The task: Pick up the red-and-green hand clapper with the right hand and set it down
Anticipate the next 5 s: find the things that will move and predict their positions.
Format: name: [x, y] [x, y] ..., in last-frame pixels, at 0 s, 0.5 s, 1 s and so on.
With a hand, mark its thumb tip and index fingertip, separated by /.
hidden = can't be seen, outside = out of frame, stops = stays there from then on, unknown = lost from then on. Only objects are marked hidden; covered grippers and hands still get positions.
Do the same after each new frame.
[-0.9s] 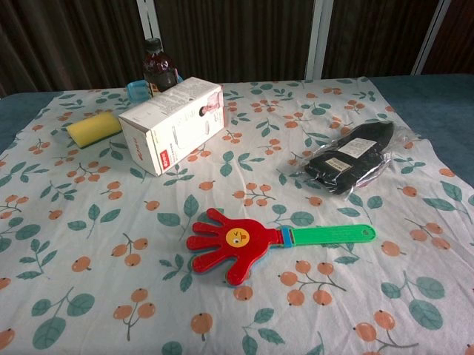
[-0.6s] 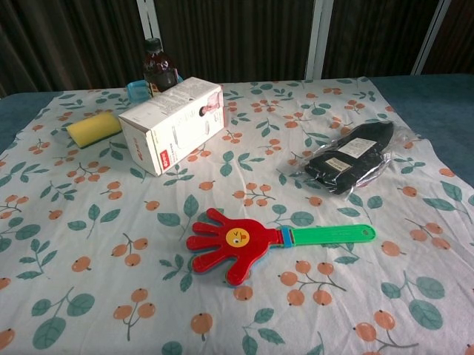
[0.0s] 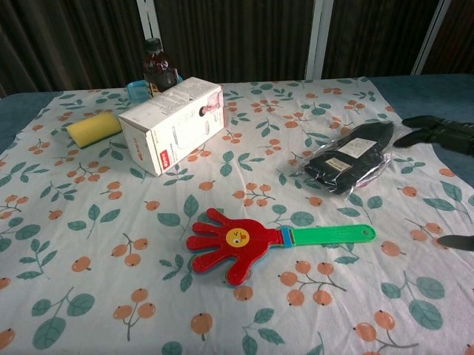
red-and-green hand clapper: [270, 240] [270, 240] [270, 240] [270, 240] [270, 242] [267, 234] [252, 200] [387, 44] [301, 164] [274, 121] [293, 81]
right robot hand: [438, 240]/[394, 144] [332, 244]/[310, 200] [318, 248]/[304, 220] [312, 249]/[299, 225] [309, 249]/[299, 228] [305, 239]/[296, 218] [296, 209]/[288, 187] [397, 65]/[385, 83] [340, 173]/[330, 162] [334, 152]/[322, 128] [353, 125]/[341, 101]

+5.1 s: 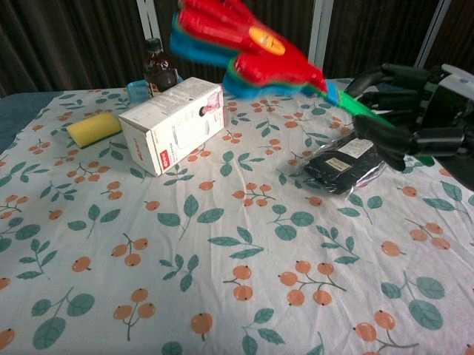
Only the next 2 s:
red-and-green hand clapper: [296, 72] [262, 190] [274, 238] stops
right robot hand: [356, 120]/[344, 96] [309, 197]/[301, 177] [324, 229]/[298, 157] [365, 215]/[330, 133] outside

